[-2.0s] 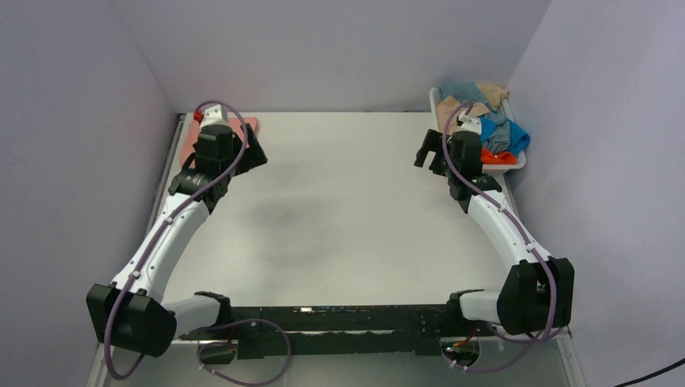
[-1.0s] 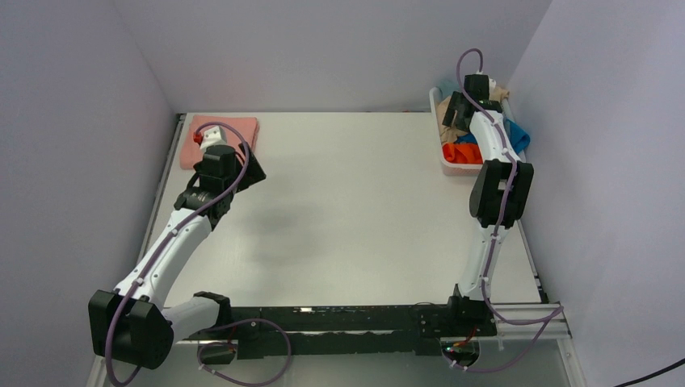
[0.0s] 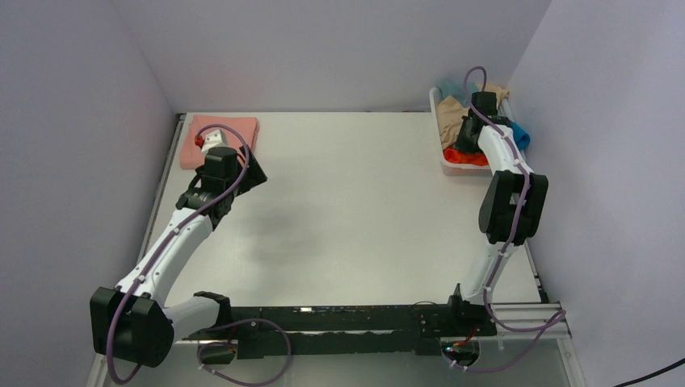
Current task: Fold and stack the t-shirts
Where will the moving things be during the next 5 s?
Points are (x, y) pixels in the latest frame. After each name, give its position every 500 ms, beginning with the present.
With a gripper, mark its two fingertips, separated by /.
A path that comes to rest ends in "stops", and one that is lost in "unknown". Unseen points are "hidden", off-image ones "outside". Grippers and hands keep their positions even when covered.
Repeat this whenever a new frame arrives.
orange t-shirt: (476, 155) (471, 105) (399, 109) (368, 147) (312, 184) (283, 201) (299, 208) (305, 208) (307, 207) (314, 178) (335, 96)
robot's left gripper: (232, 183)/(260, 170) (233, 179)/(261, 166) (228, 176)/(256, 162) (229, 185)/(256, 169) (215, 193)/(237, 174) (212, 198)/(235, 179) (224, 206)/(247, 187) (222, 214)/(245, 196) (242, 214)/(242, 214) (240, 188)/(240, 188) (216, 65)/(216, 65)
robot's right gripper: (461, 151)/(462, 152) (489, 60)/(490, 60) (378, 21)/(379, 20) (351, 117)/(351, 117) (257, 130)/(257, 130) (290, 139)/(290, 139) (350, 183)/(373, 176) (356, 171)/(382, 164) (346, 179)/(362, 171) (363, 165)/(363, 165) (412, 42)/(412, 42)

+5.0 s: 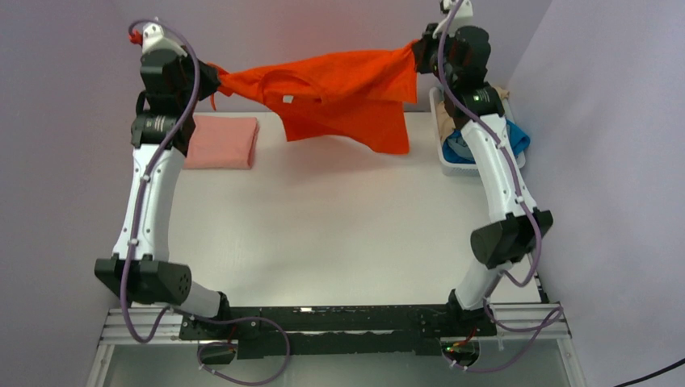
orange t-shirt: (335, 94) (326, 195) (323, 215) (326, 214) (348, 201) (356, 194) (356, 193) (359, 192) (365, 191) stops
robot's left gripper: (215, 69)/(215, 69) (241, 236)/(253, 228) (253, 196)/(278, 182) (278, 199)/(301, 190) (331, 223)/(352, 220) (305, 199)/(329, 194) (261, 224)/(280, 214) (274, 209)/(274, 209) (314, 178)/(335, 176) (286, 192)/(313, 184) (300, 198)/(314, 190)
robot's right gripper: (414, 46)/(414, 46) (409, 200)/(412, 201) (383, 200)/(411, 202) (357, 203)/(383, 206) (337, 139)/(358, 141) (340, 140)/(362, 138) (370, 192)/(397, 192) (376, 210)/(404, 211) (386, 212)/(414, 213) stops

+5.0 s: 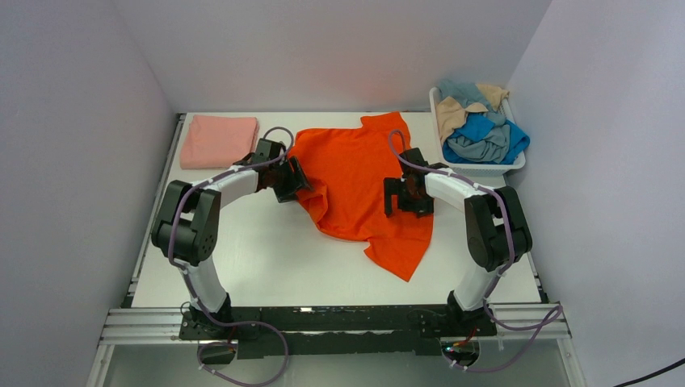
orange t-shirt: (367, 190) (367, 190) (365, 191) (352, 194) (345, 196) (345, 197) (344, 197) (340, 197) (338, 196) (338, 169) (340, 111)
robot's left gripper: (300, 198)/(313, 189) (306, 200)/(316, 193) (320, 194)/(320, 194) (284, 204)/(284, 204) (227, 256)/(253, 242) (234, 259)/(252, 244) (249, 239)/(249, 239) (245, 247)/(245, 247) (246, 249)/(246, 249) (251, 179)/(251, 179) (223, 86)/(223, 86)
robot's right gripper: (388, 215)/(417, 216) (389, 215)/(417, 216) (390, 215)/(418, 215) (392, 216)/(421, 217) (393, 217)/(421, 217) (395, 217)/(424, 217) (397, 226)/(427, 225) (389, 266)/(415, 263) (401, 276)/(405, 275) (412, 163)/(412, 163) (453, 70)/(454, 70)

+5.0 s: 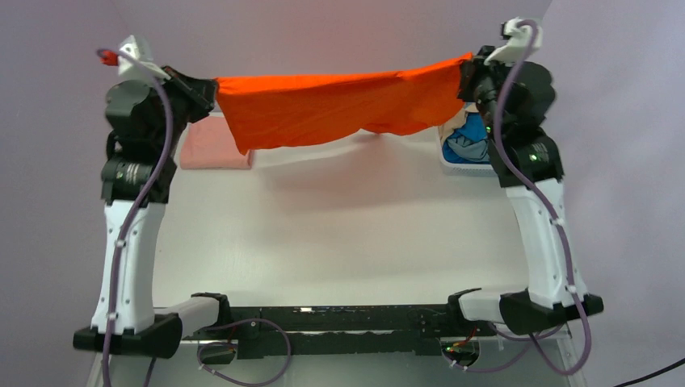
orange t-shirt: (340, 106) (361, 145) (344, 219) (337, 235) (338, 227) (338, 224) (340, 210) (342, 201) stops
robot's left gripper: (213, 80)/(213, 80) (171, 98)/(171, 98) (243, 131)/(243, 131) (258, 153)/(273, 144) (258, 155)/(280, 142) (271, 178)/(292, 165) (273, 161)/(293, 148) (261, 171)/(285, 158) (239, 257)/(261, 240) (245, 243)/(245, 242) (244, 244)/(244, 244)
robot's right gripper: (464, 62)/(465, 62) (528, 59)/(529, 59) (436, 101)/(437, 101) (387, 142)/(402, 142) (370, 145)/(395, 148) (363, 147)/(386, 152) (362, 120)/(382, 125) (368, 125)/(392, 126) (385, 166)/(412, 169) (388, 178)/(417, 181) (379, 245)/(406, 240)

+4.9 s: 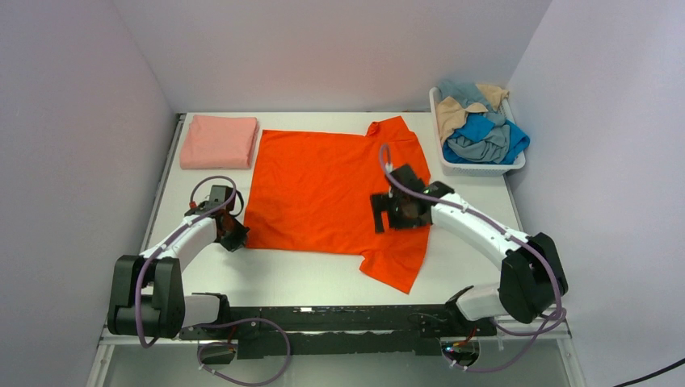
orange t-shirt: (342, 201) (342, 201) (341, 201) (339, 195) (338, 183) (338, 179) (338, 177) (338, 177) (338, 179) (338, 221) (338, 227)
robot's left gripper: (244, 244)/(244, 244) (244, 245)/(244, 245) (244, 247)/(244, 247) (242, 239)/(242, 239) (245, 207)/(245, 207) (246, 198)/(246, 198) (241, 190)/(252, 180) (250, 185)/(273, 168) (264, 206)/(286, 191) (255, 248)/(281, 233) (239, 179)/(263, 164)
robot's right gripper: (378, 231)/(406, 227) (389, 283)/(410, 279) (397, 282)/(401, 282) (394, 257)/(394, 257) (396, 204)/(397, 204) (395, 185)/(395, 186) (386, 168)/(398, 168) (377, 177)/(404, 179) (380, 205)/(407, 207) (382, 238)/(411, 240) (375, 148)/(403, 153)

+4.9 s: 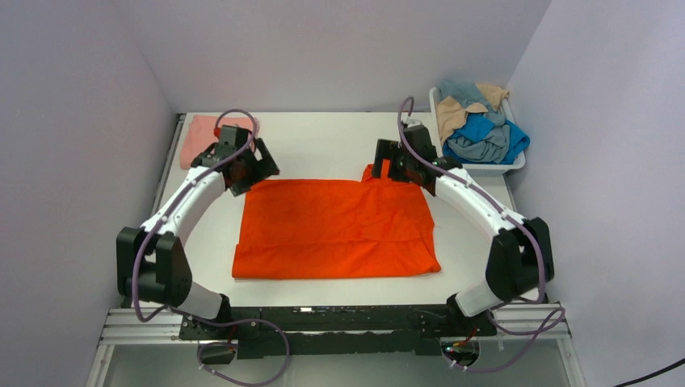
orange t-shirt: (338, 227) (338, 227) (338, 227) (338, 227) (338, 227) (338, 227) (338, 228) (337, 239) (335, 244) (334, 244) (331, 223)
robot's left gripper: (250, 188)/(276, 173) (242, 185)/(262, 173) (247, 182)/(257, 176) (254, 182)/(254, 182) (255, 184)/(255, 184) (254, 182)/(254, 182) (256, 192)/(256, 192) (247, 213)/(247, 213) (236, 222)/(241, 220) (237, 208)/(263, 194) (269, 227)/(295, 218)
robot's right gripper: (373, 172)/(402, 175) (375, 145)/(402, 149) (375, 151)/(401, 154) (376, 151)/(402, 153) (379, 157)/(398, 158) (390, 158)/(391, 158) (395, 166)/(395, 166) (405, 206)/(405, 206) (400, 233)/(410, 233) (385, 233)/(414, 235) (375, 205)/(401, 210)

